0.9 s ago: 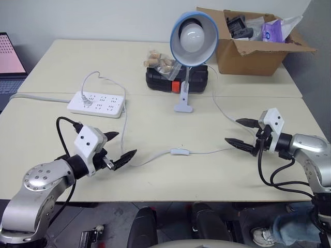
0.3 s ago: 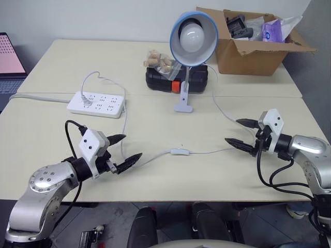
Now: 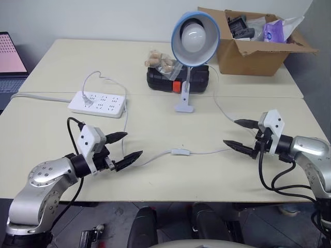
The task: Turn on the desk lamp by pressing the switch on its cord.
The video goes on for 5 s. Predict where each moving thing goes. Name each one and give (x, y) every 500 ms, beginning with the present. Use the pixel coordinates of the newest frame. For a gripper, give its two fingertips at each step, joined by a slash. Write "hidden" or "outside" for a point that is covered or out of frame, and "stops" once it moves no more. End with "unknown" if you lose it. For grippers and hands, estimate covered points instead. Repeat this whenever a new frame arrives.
white inline cord switch: (180, 152) (180, 151) (183, 150) (184, 149) (185, 148) (185, 142) (184, 132) (183, 125) (183, 122) stops
left gripper: (128, 133)/(143, 151) (161, 133)/(173, 143) (177, 149)/(180, 152) (177, 147)/(181, 151) (178, 146)/(182, 150) (177, 138)/(182, 145) (177, 130)/(182, 137) (175, 123)/(181, 131) (175, 121)/(181, 129) stops
right gripper: (234, 121)/(223, 141) (229, 126)/(218, 148) (226, 129)/(216, 153) (226, 129)/(216, 153) (226, 128)/(216, 152) (225, 128)/(215, 152) (209, 144)/(198, 158) (180, 137)/(177, 137) (180, 127)/(177, 123) (181, 123)/(178, 117) (181, 124)/(178, 120)

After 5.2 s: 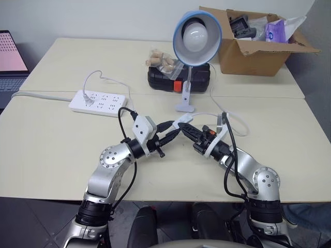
white inline cord switch: (183, 121) (183, 121) (183, 120) (183, 120) (183, 121) (183, 121) (183, 121) (183, 121) (183, 121) (182, 124) (178, 138)
left gripper: (174, 121)/(181, 129) (175, 121)/(182, 129) (174, 120)/(182, 128) (175, 120)/(182, 128) (175, 121)/(182, 129) (175, 121)/(182, 129) (175, 121)/(182, 129) (175, 121)/(182, 129) (175, 121)/(182, 129) (174, 124)/(180, 131) (172, 136)/(176, 143)
right gripper: (180, 125)/(178, 123) (181, 124)/(179, 122) (182, 123)/(180, 120) (181, 123)/(178, 118) (181, 123)/(177, 119) (181, 122)/(177, 117) (182, 123)/(179, 117) (181, 124)/(178, 120) (182, 125)/(179, 123) (191, 132)/(187, 134) (219, 135)/(209, 158)

